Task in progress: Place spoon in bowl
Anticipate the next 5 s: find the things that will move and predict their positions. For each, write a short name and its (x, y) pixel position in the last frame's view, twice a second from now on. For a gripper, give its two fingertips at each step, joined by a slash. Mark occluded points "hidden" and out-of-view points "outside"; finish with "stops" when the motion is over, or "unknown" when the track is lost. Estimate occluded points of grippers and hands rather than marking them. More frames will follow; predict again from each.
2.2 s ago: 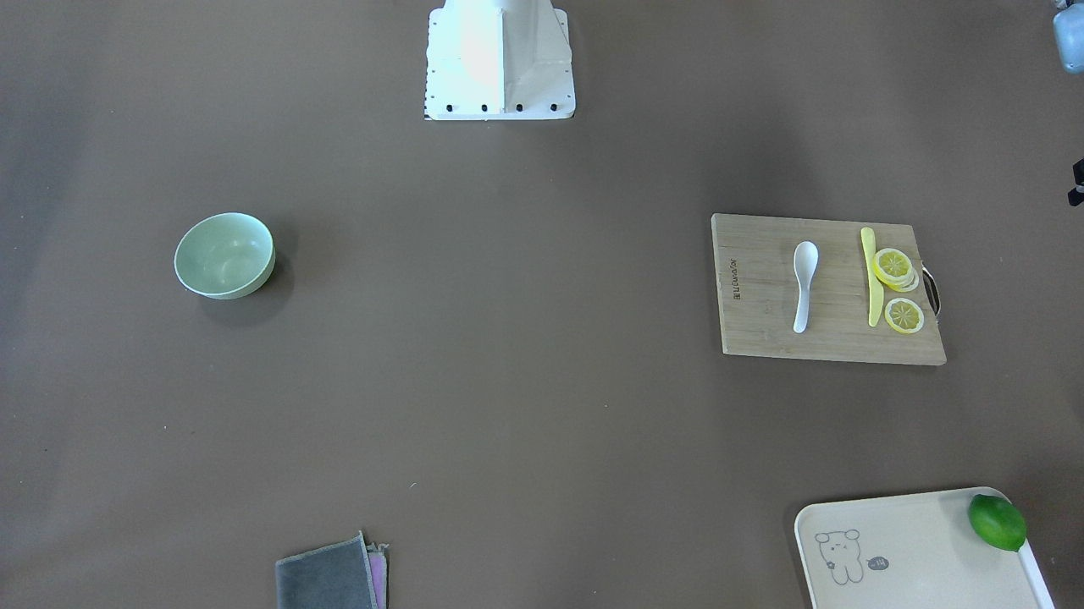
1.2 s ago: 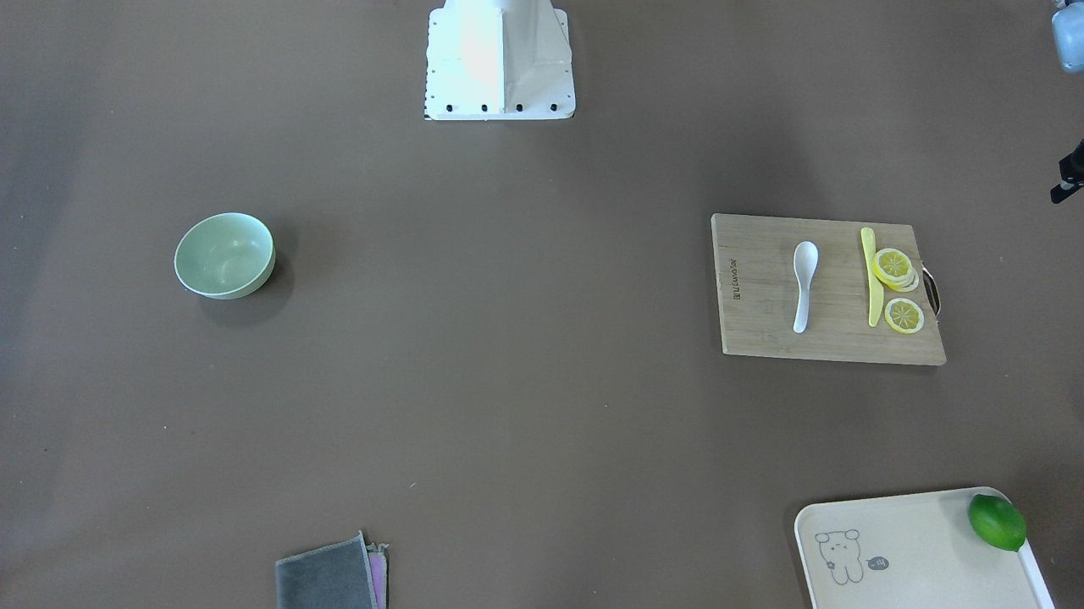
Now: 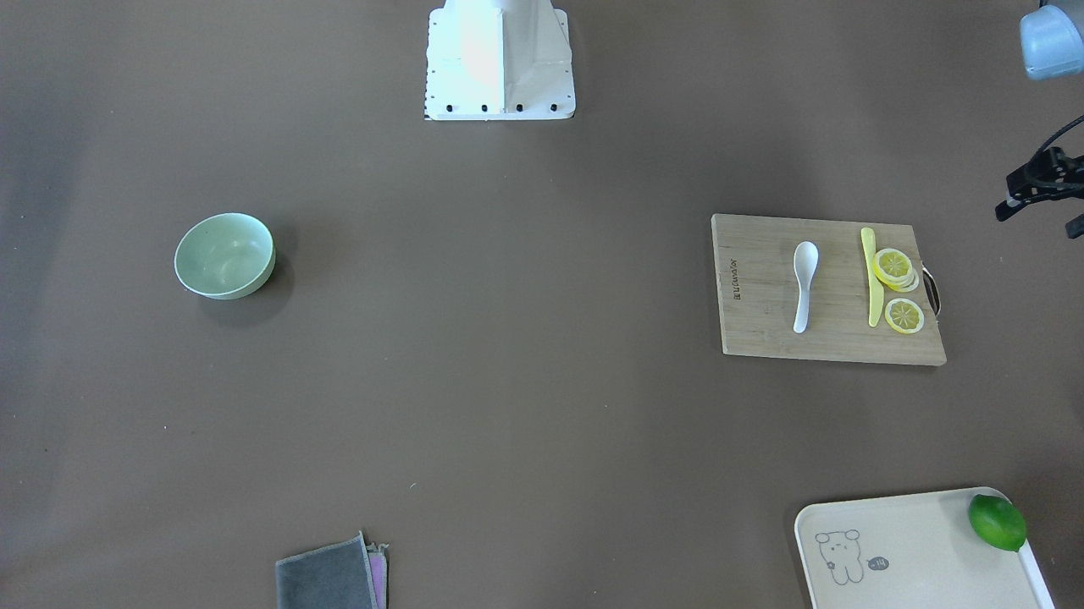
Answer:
pale green bowl: (225, 255) (225, 255) (225, 255) (225, 255) (227, 255) (238, 253) (296, 244) (355, 231) (416, 215) (478, 198) (497, 197)
white spoon: (805, 283) (805, 283) (805, 283) (805, 283) (805, 283) (805, 283) (805, 283) (802, 282) (797, 282) (793, 281) (723, 264)
robot's left gripper: (1063, 234)/(997, 218) (931, 253)/(872, 243) (861, 266)/(803, 258) (845, 273)/(788, 266) (845, 276)/(788, 269) (843, 277)/(787, 270) (836, 284)/(785, 279) (816, 292)/(784, 288) (806, 295)/(780, 292) (802, 297)/(782, 294) (774, 292)/(770, 292)
robot's right gripper: outside outside (101, 262)/(41, 272) (180, 256)/(127, 266) (208, 251)/(166, 259) (200, 253)/(191, 254) (226, 250)/(223, 251) (334, 236)/(331, 236) (422, 210)/(419, 210) (451, 196)/(449, 197) (459, 200)/(456, 200)

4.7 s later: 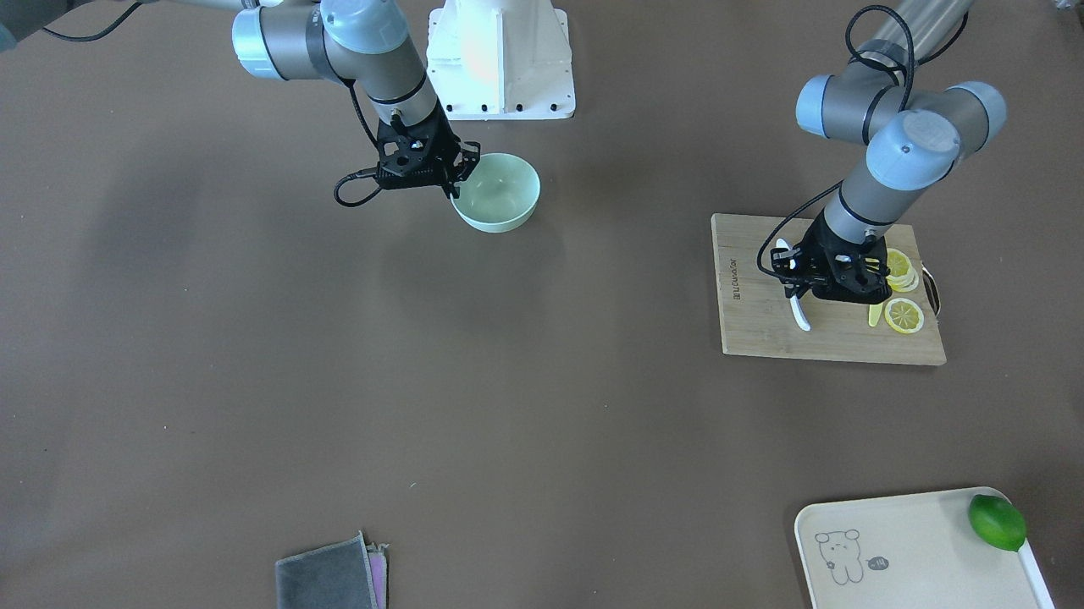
white spoon: (791, 281) (693, 257) (594, 233) (535, 224) (506, 222) stops
robot's left gripper: (796, 296)/(786, 295) (755, 288)/(751, 288) (610, 251)/(606, 251) (506, 206)/(502, 205) (555, 231)/(513, 217) (753, 290)/(692, 270) (995, 289)/(924, 266) outside/(1038, 216) outside/(1081, 214) outside outside
robot's right gripper: (455, 196)/(452, 196) (461, 200)/(457, 201) (432, 202)/(388, 206) (332, 218)/(270, 224) (283, 228)/(220, 231) (159, 243)/(88, 251) outside outside outside outside outside

